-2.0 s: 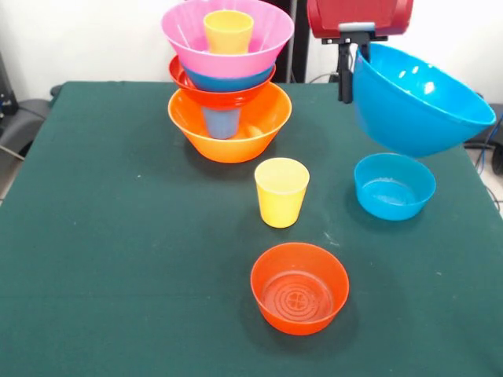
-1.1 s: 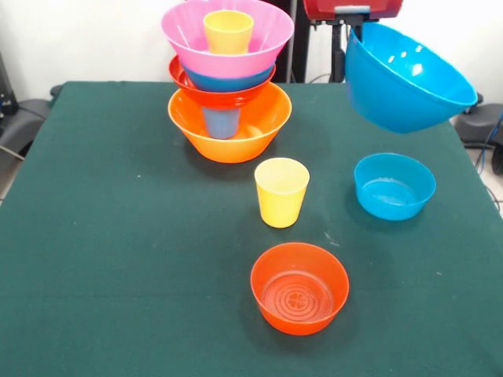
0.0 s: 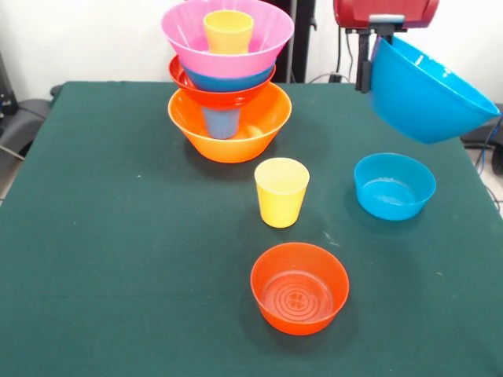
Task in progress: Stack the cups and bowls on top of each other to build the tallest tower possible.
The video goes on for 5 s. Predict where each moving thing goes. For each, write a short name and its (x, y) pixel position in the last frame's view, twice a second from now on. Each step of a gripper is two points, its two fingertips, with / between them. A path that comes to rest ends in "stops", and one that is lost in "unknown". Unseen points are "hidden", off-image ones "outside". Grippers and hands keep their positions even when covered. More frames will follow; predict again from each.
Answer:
large blue bowl: (431, 90) (417, 80) (402, 47) (417, 28) (403, 17) (379, 13) (365, 8) (332, 5) (291, 7) (261, 10) (251, 9)
gripper: (373, 90)/(373, 90) (360, 86)/(360, 86) (339, 54)/(339, 54) (351, 29)/(351, 29) (341, 14)/(341, 14) (318, 11)/(318, 11) outside outside outside (216, 10)/(216, 10) (208, 9)/(208, 9)

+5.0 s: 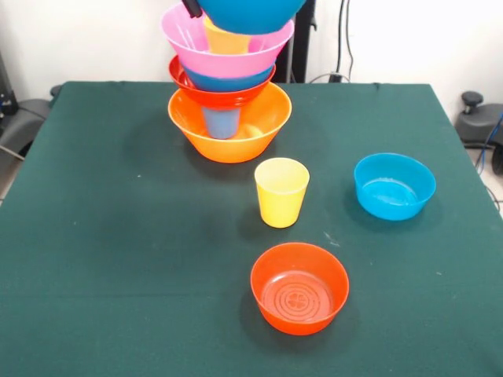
large blue bowl: (251, 9) (237, 7) (212, 9) (212, 10) (221, 8) (222, 7) (223, 7) (229, 7) stops
gripper: (208, 9)/(208, 9) (196, 3)/(196, 3) (173, 7)/(173, 7) (170, 12)/(170, 12) (181, 9)/(181, 9) (183, 4)/(183, 4) (185, 3)/(185, 3) (192, 6)/(192, 6) (197, 8)/(197, 8) stops

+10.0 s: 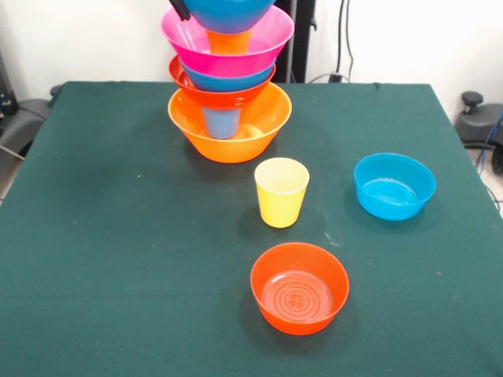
large blue bowl: (229, 9) (229, 9) (229, 9) (231, 13) (237, 18) stops
gripper: (195, 13)/(195, 13) (195, 14)/(195, 14) (195, 14)/(195, 14) (202, 9)/(188, 18) (207, 5)/(183, 22) (207, 4)/(184, 20) (206, 2)/(182, 19) outside/(182, 8) (212, 6)/(186, 23) (229, 76)/(200, 95) (227, 117)/(196, 138)

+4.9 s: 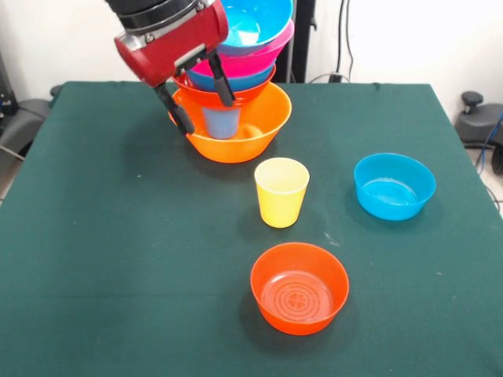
small orange bowl: (299, 288) (299, 288) (299, 288) (299, 288) (299, 288) (299, 288) (299, 288) (299, 288) (296, 287) (280, 289) (259, 289)
gripper: (230, 99)/(201, 120) (226, 141)/(193, 162) (227, 214)/(191, 233) (236, 248)/(201, 267) (229, 260)/(194, 278) (231, 267)/(194, 284) (236, 278)/(199, 295) (277, 277)/(246, 293) (294, 271)/(266, 287) (276, 271)/(247, 285) (251, 263)/(222, 276)

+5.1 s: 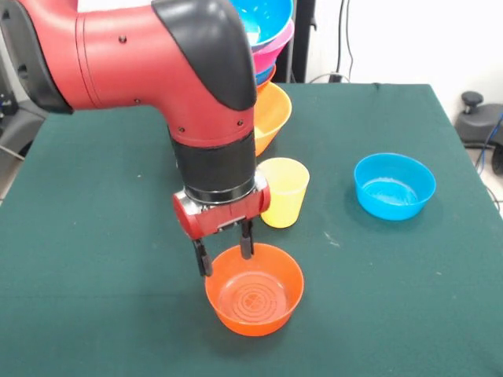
gripper: (246, 258)/(217, 271) (242, 249)/(210, 260) (219, 251)/(185, 261) (196, 259)/(162, 266) (206, 261)/(172, 267) (209, 267)/(174, 273) (210, 295)/(173, 300) (220, 309)/(184, 314) (220, 302)/(185, 306) (225, 301)/(191, 306) (234, 297)/(202, 302)

